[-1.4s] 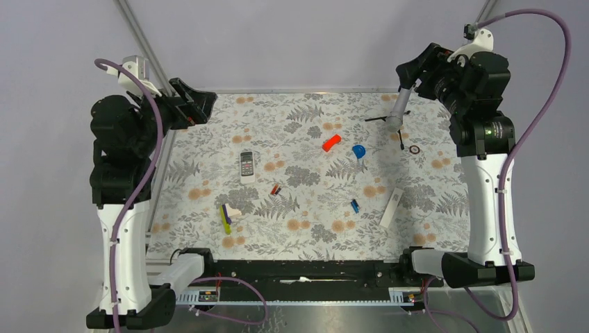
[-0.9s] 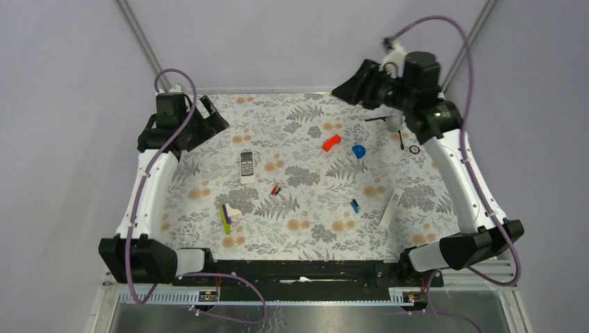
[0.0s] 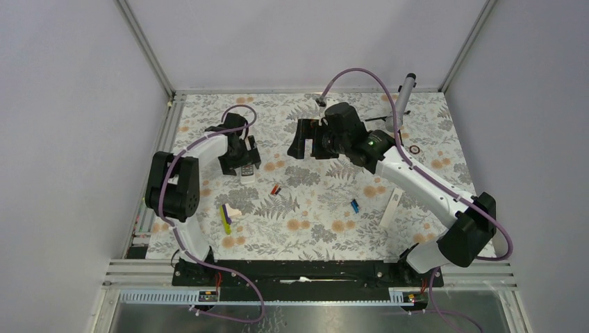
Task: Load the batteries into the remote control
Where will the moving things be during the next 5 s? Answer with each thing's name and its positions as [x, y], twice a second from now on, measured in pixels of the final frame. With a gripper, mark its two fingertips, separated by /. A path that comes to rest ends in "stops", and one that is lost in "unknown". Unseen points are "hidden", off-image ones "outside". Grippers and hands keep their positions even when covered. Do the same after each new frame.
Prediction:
white remote control: [247, 166] [255, 148] [263, 130] [271, 115] [273, 107] [270, 106] [266, 116] [261, 128] [257, 130] [257, 121] [259, 118]
white battery cover: hidden hidden hidden hidden [276, 123] [273, 122] [272, 130] [271, 141] [268, 142] [269, 135] [271, 134]
robot's left gripper: [236, 174]/[257, 167] [241, 175]/[253, 171] [257, 158]/[268, 153] [274, 129]/[278, 123] [278, 123]/[276, 116] [277, 123]/[274, 117] [264, 113]/[273, 102] [268, 128]/[272, 124] [265, 122]/[267, 120] [260, 109]/[261, 107] [259, 110]/[259, 108]
robot's right gripper: [289, 152]/[312, 151] [289, 158]/[310, 157] [278, 166]/[296, 166] [264, 144]/[276, 148] [265, 133]/[274, 138] [266, 129]/[270, 132] [267, 142]/[277, 137] [267, 153]/[280, 144] [263, 151]/[284, 142] [266, 129]/[277, 136] [266, 125]/[268, 129]

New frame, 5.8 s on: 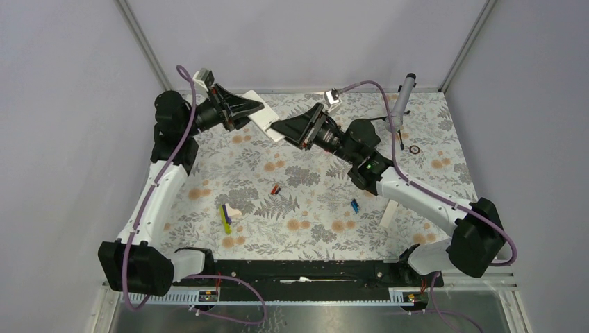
white remote control: [264, 116] [260, 116] [258, 118] [255, 117] [244, 121] [232, 124] [237, 125] [244, 124] [250, 126] stops
white battery cover: [277, 132] [274, 131] [274, 134] [276, 138] [286, 160] [297, 181] [298, 186] stops
robot's left gripper: [262, 106]/[262, 103] [257, 107]/[257, 104] [255, 110]/[255, 107] [252, 109]/[254, 106] [242, 118]/[244, 116] [231, 118]/[234, 117] [231, 122]/[234, 120] [243, 116]/[245, 115] [252, 117]/[253, 118] [256, 117]/[256, 118] [259, 125]/[258, 127]
robot's right gripper: [272, 124]/[273, 128] [269, 125]/[273, 133] [271, 131]/[273, 137] [272, 133]/[273, 135] [281, 131]/[282, 131] [290, 175]/[291, 175] [296, 185]/[305, 186] [275, 164]/[290, 160] [272, 164]/[275, 152] [262, 139]/[262, 136] [260, 138]/[259, 137]

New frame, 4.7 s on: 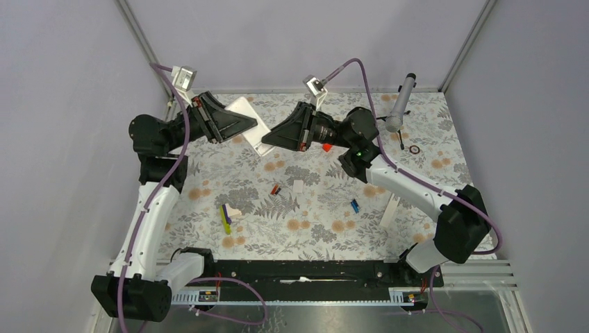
white remote control: [250, 126] [249, 131] [242, 127] [223, 123] [208, 131] [208, 135] [208, 136] [208, 136] [207, 136] [204, 136] [200, 136]
robot's left gripper: [256, 117]/[256, 119] [259, 128]/[259, 130] [256, 128]/[256, 129] [224, 117]/[227, 117] [213, 129]/[217, 127] [213, 132]/[217, 131] [213, 132]/[217, 131] [213, 132]/[217, 131] [213, 132]/[217, 131] [208, 132]/[211, 130] [203, 132]/[206, 130]
robot's right gripper: [261, 138]/[261, 136] [259, 142]/[259, 141] [261, 145]/[268, 136] [279, 152]/[287, 152] [273, 187]/[283, 188] [272, 187]/[278, 188] [272, 184]/[276, 184] [272, 186]/[278, 187] stops

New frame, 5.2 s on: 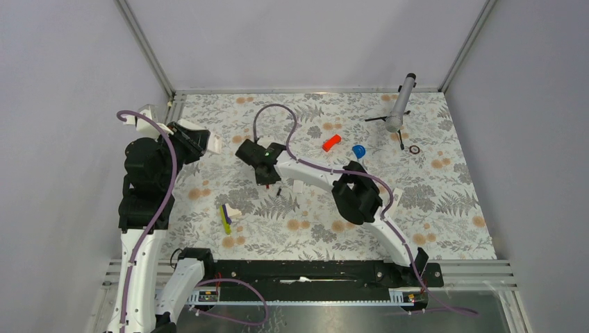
white remote control: [199, 136] [222, 138] [260, 152] [267, 152] [267, 154] [266, 156] [266, 158] stops
red battery: [268, 185] [296, 142] [289, 157] [286, 165] [285, 169] [283, 170] [282, 170] [282, 171] [282, 170] [282, 168] [279, 173]
robot's left gripper: [203, 132]/[207, 130] [225, 134]/[228, 133] [268, 146]/[270, 144] [275, 146]/[277, 144] [275, 149]/[276, 147] [273, 151]/[275, 149] [272, 153]/[274, 151] [272, 155]/[273, 153] [272, 154]/[273, 152] [277, 152]/[279, 150] [274, 158]/[277, 156]
robot's right gripper: [268, 182]/[268, 182] [296, 139]/[296, 139] [290, 156]/[290, 156] [286, 162]/[286, 162] [285, 166]/[285, 166] [284, 166]/[284, 166] [282, 166]/[284, 168] [281, 166]/[285, 171] [278, 161]/[294, 177] [281, 154]/[300, 161] [279, 165]/[299, 163]

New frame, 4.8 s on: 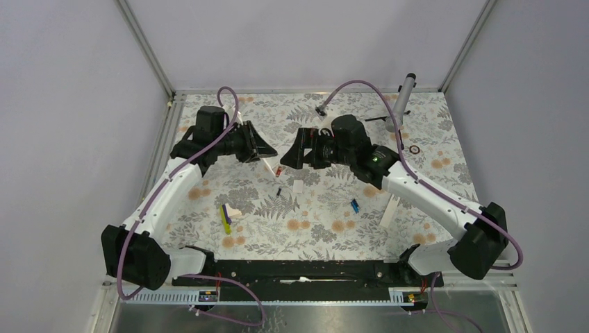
robot's right gripper: [282, 160]/[301, 159] [278, 168]/[295, 168] [280, 170]/[291, 171] [283, 171]/[288, 171] [282, 168]/[293, 169] [273, 170]/[290, 169] [273, 181]/[285, 179] [274, 181]/[283, 180] [274, 180]/[283, 180] stops

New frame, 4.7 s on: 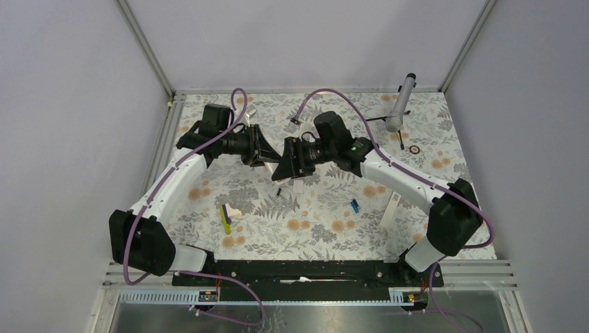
white remote control: [272, 165] [273, 165] [273, 163] [273, 160] [274, 162] [274, 162] [274, 160] [271, 157] [263, 152] [247, 144] [230, 137]
red battery: hidden [283, 178] hidden hidden hidden hidden hidden hidden hidden hidden [240, 146]
robot's left gripper: [280, 161]/[282, 159] [280, 161]/[282, 159] [279, 161]/[282, 159] [280, 160]/[282, 158] [280, 160]/[282, 158] [280, 160]/[282, 158] [280, 158]/[282, 156] [279, 156]/[281, 154] [270, 149]/[272, 147] [235, 131]/[238, 131] [229, 132]/[233, 131]
robot's right gripper: [272, 178]/[282, 178] [270, 176]/[283, 176] [273, 176]/[284, 177] [275, 177]/[282, 176] [276, 179]/[282, 177] [277, 178]/[282, 176] [276, 176]/[281, 175] [273, 174]/[283, 173] [276, 165]/[284, 165] [281, 182]/[294, 183] [278, 189]/[290, 189]

